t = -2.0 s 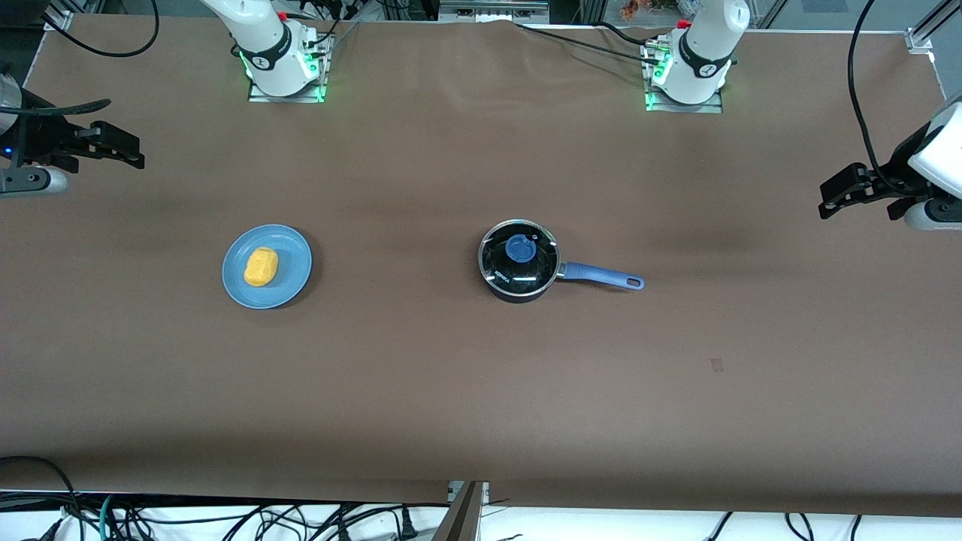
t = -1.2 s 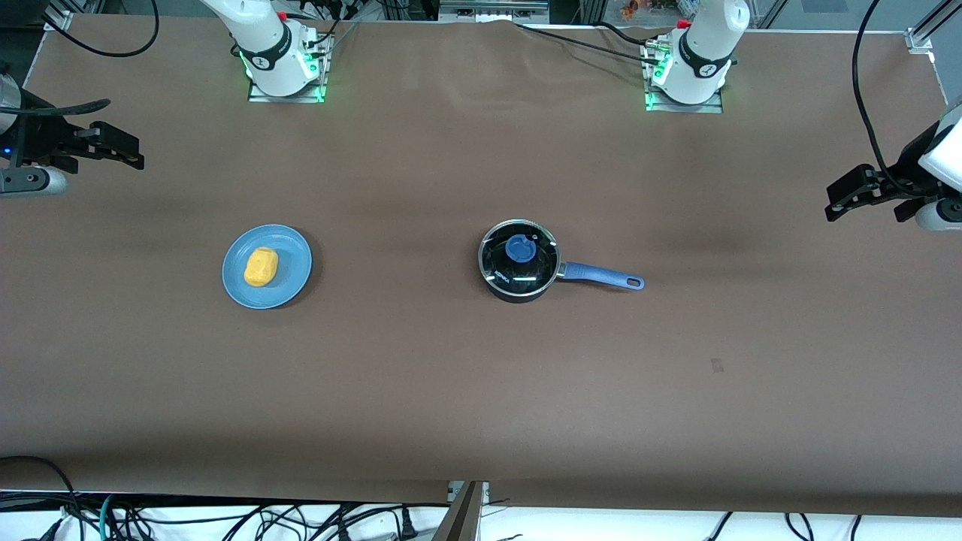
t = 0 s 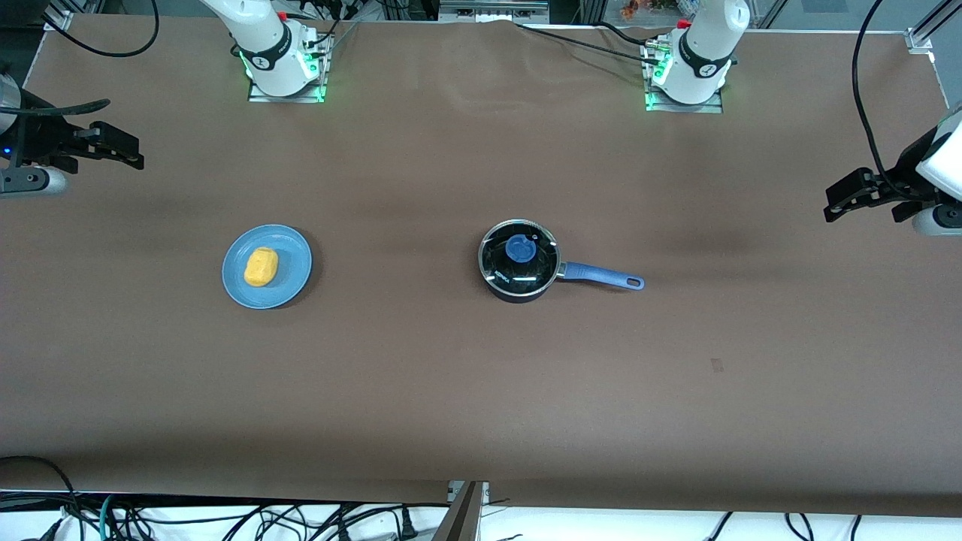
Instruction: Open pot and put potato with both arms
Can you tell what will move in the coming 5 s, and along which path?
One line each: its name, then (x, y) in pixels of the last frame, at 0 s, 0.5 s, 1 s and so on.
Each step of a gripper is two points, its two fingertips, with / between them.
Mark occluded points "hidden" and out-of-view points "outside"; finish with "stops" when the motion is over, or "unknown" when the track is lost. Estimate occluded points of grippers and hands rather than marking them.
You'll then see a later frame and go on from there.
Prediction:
robot's left gripper: (829, 215)/(892, 215) (824, 216)/(886, 215) (824, 217)/(885, 214) (825, 214)/(886, 212) (825, 214)/(886, 211) (823, 211)/(883, 209) (799, 208)/(853, 205) (695, 221)/(745, 211) (564, 244)/(606, 228) (512, 261)/(548, 241) (510, 267)/(545, 247)
robot's right gripper: (79, 167)/(139, 164) (79, 167)/(139, 164) (83, 172)/(142, 169) (89, 178)/(147, 174) (107, 188)/(163, 183) (122, 199)/(177, 194) (173, 256)/(222, 250) (217, 272)/(260, 279) (232, 257)/(270, 275) (238, 254)/(273, 274) (242, 254)/(275, 274)

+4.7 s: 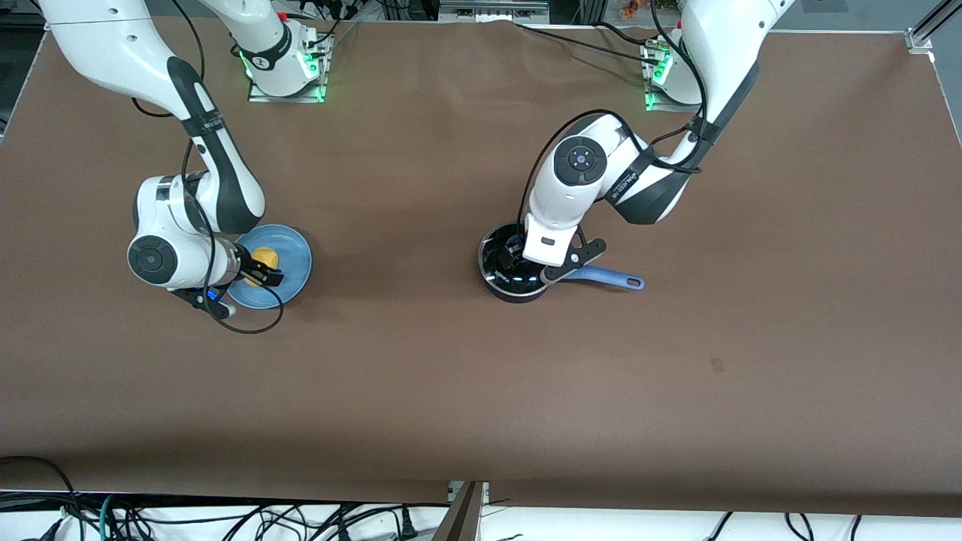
yellow potato: (262, 266) (261, 267) (260, 267) (258, 271) (260, 277) (298, 278) (384, 268) (471, 259) (509, 265) (517, 261) (518, 265)
glass lid with blue knob: (519, 257) (519, 257) (519, 257) (519, 256) (519, 256) (535, 268) (596, 285) (682, 290) (721, 288) (716, 288) (708, 290)
robot's left gripper: (511, 265)/(546, 245) (507, 265)/(542, 245) (504, 262)/(537, 243) (507, 261)/(533, 246) (511, 259)/(527, 250) (521, 267)/(539, 259) (586, 292)/(606, 287) (685, 288)/(706, 286) (719, 288)/(739, 289) (706, 288)/(725, 289) (699, 291)/(719, 293)
robot's right gripper: (240, 254)/(274, 273) (243, 254)/(276, 273) (252, 256)/(273, 269) (251, 259)/(272, 271) (253, 265)/(274, 276) (286, 267)/(310, 276) (376, 252)/(402, 257) (462, 254)/(489, 257) (505, 255)/(530, 257) stops

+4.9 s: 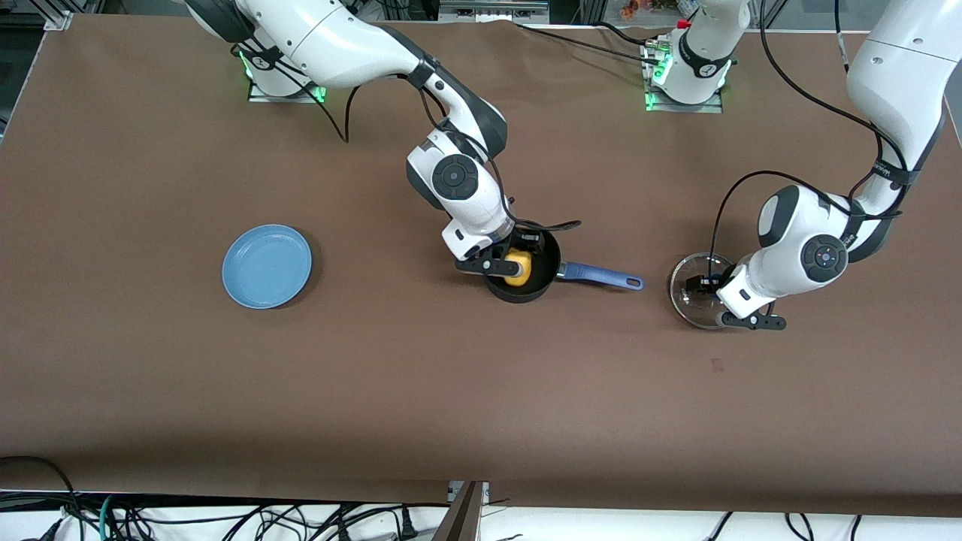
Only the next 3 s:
robot's left gripper: (700, 291)/(718, 293) (698, 295)/(737, 298) (724, 292)/(773, 297) (752, 240)/(816, 246) (773, 212)/(838, 216) (788, 207)/(850, 207) (793, 207)/(855, 206)
robot's right gripper: (503, 252)/(533, 255) (490, 250)/(531, 254) (415, 272)/(460, 274) (280, 292)/(330, 290) (132, 275)/(189, 269) (76, 208)/(142, 204) (89, 190)/(151, 186)

